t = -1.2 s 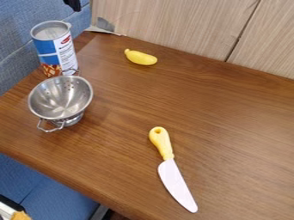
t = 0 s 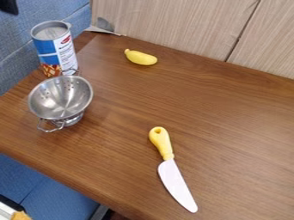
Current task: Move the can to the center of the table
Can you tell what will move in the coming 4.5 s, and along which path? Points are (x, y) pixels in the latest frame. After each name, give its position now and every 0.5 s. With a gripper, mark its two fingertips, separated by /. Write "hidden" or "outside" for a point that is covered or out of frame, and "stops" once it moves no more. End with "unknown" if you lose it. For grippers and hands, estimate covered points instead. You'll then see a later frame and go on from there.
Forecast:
blue and white can: (56, 50) (56, 50) (56, 50) (66, 50) (85, 52) (118, 65) (143, 80) (145, 82) (148, 84) (151, 86)
black robot gripper: (14, 14)/(28, 0) (15, 32)/(29, 17) (22, 48)/(35, 31) (39, 55)/(53, 37) (59, 57)/(73, 39) (93, 69)/(111, 49) (118, 83)/(139, 61) (119, 67)/(142, 46) (120, 51)/(145, 31) (122, 36)/(148, 16)

